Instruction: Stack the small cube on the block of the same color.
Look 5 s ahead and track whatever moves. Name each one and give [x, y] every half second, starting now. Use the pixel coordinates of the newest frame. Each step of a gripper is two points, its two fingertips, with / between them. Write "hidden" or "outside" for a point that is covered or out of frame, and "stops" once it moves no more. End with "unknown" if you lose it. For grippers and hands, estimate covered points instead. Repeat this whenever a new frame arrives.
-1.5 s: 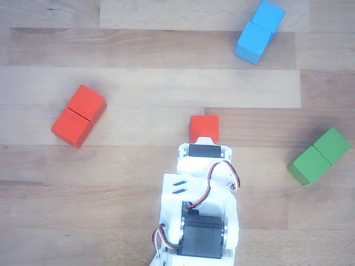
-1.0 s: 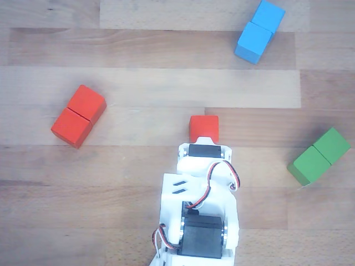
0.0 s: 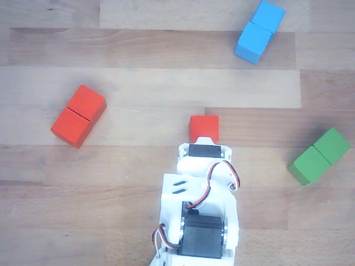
white robot gripper: [204, 139]/[204, 147] [204, 138]/[204, 147] [205, 138]/[204, 147] [207, 125]/[206, 134] [213, 95]/[212, 104] [212, 100]/[211, 115] [212, 104]/[210, 127] [211, 107]/[209, 136] [210, 109]/[208, 143] [208, 111]/[206, 149] [208, 114]/[206, 154]

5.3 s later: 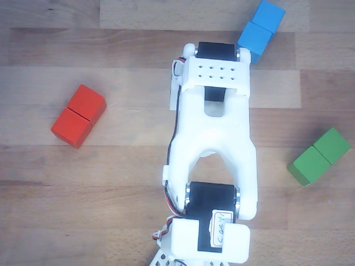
white robot gripper: [208, 120]/[206, 155] [208, 127]/[206, 154] [218, 121]/[215, 148] [229, 115]/[224, 142] [220, 104]/[217, 132] [180, 90]/[183, 118] [124, 105]/[135, 129] [66, 126]/[85, 146] [77, 112]/[94, 135] [75, 109]/[92, 131] [77, 106]/[93, 128]

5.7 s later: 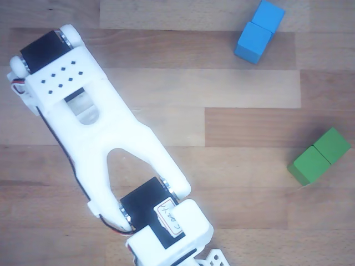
white robot gripper: [80, 103]/[95, 125] [80, 103]/[95, 125] [79, 101]/[95, 126] [76, 95]/[97, 127] [86, 89]/[107, 125] [147, 75]/[157, 113] [201, 72]/[201, 109] [211, 97]/[209, 132] [212, 126]/[210, 147] [208, 139]/[207, 152] [205, 141]/[204, 150]

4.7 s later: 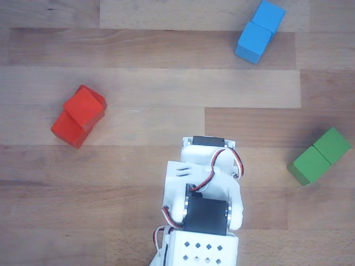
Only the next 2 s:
white robot gripper: [206, 144]/[205, 154] [204, 139]/[203, 148] stops

